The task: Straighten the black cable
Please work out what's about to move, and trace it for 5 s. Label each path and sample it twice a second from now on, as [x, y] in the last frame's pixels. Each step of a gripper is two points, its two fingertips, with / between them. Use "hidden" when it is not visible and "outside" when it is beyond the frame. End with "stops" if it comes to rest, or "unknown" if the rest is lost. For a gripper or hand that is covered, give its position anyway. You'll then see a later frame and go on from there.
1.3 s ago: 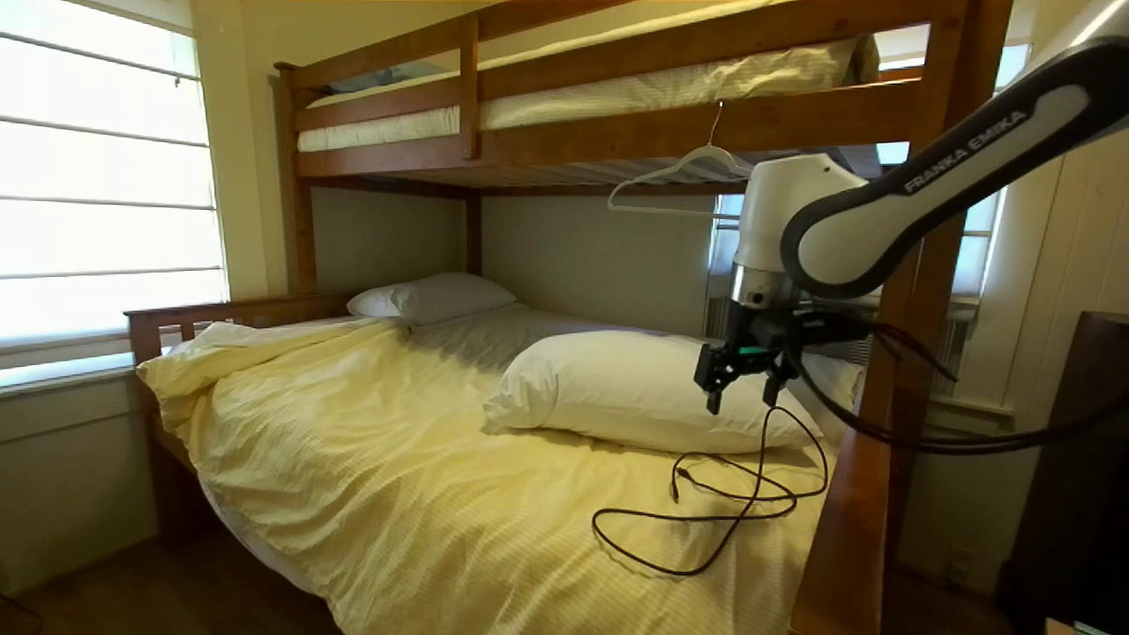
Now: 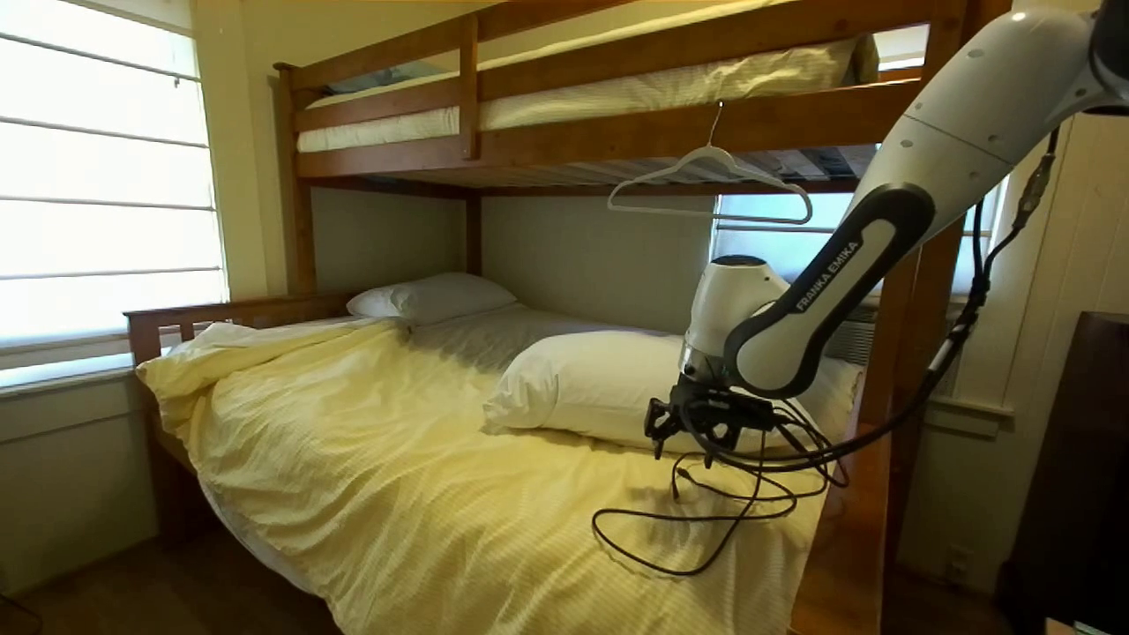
black cable: [716, 496] [716, 496] [716, 496] [714, 483] [699, 433] [690, 415] [657, 362] [624, 301] [619, 277] [614, 253] [561, 281]
gripper: [706, 463]/[658, 455] [677, 473]/[654, 468] [664, 476]/[660, 476] [661, 411]/[658, 410] [636, 277]/[633, 275] [631, 259]/[628, 257] [619, 203]/[616, 202] [595, 65]/[593, 63] outside outside [562, 53]/[561, 50]

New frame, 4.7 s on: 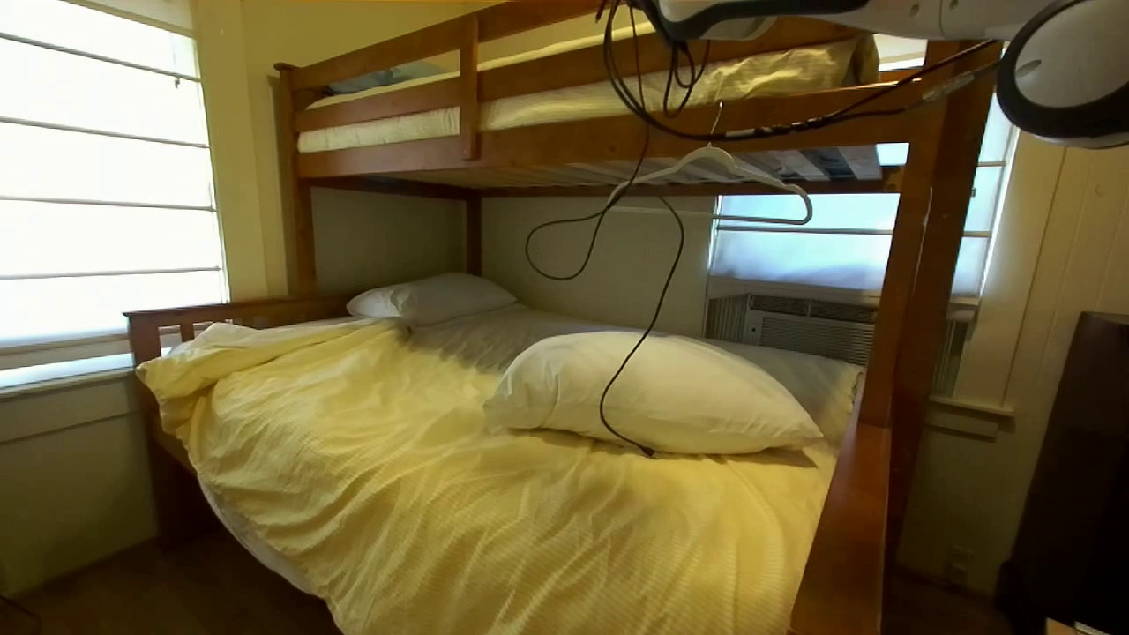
black cable: [612, 245] [538, 301] [538, 376] [545, 393] [578, 407] [636, 437] [654, 444] [750, 456] [812, 479] [822, 489] [818, 489]
gripper: outside [543, 89]/[541, 86] [541, 212]/[539, 210] [583, 284]/[580, 282] [690, 309]/[687, 308] [766, 326]/[761, 326] [789, 339]/[784, 339] [1016, 367]/[1010, 368] outside outside outside

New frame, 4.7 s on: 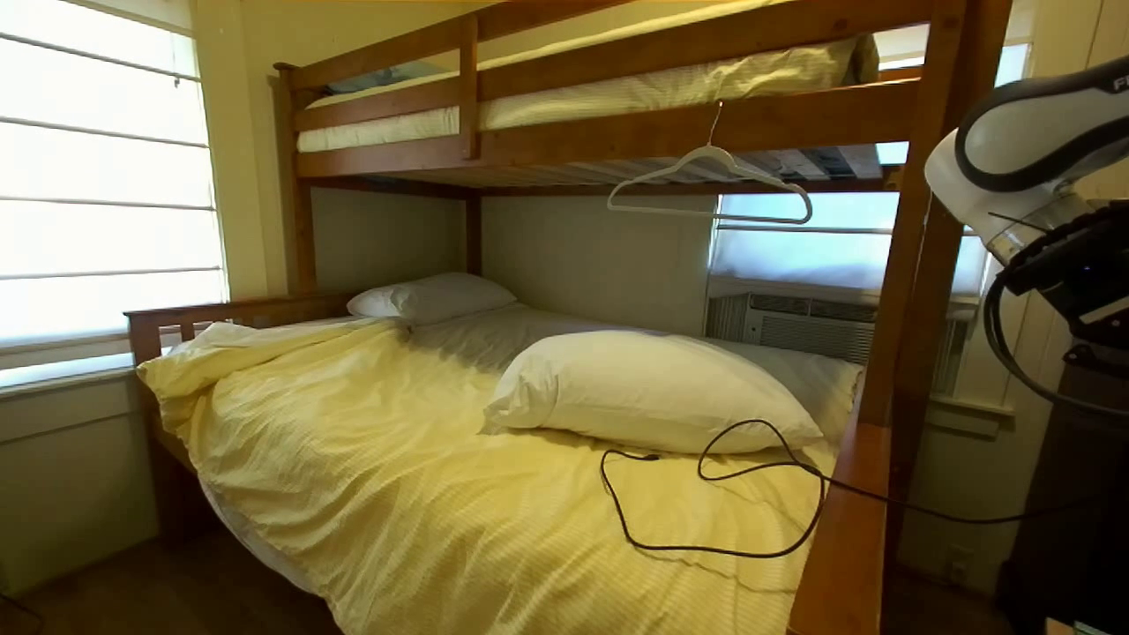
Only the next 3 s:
black cable: [822, 490] [815, 489] [806, 493] [790, 513] stops
gripper: outside [1126, 409]/[1119, 410] [1072, 398]/[1046, 399] [1029, 326]/[955, 328] [1035, 283]/[933, 291] [1017, 253]/[918, 260] [1017, 253]/[918, 260]

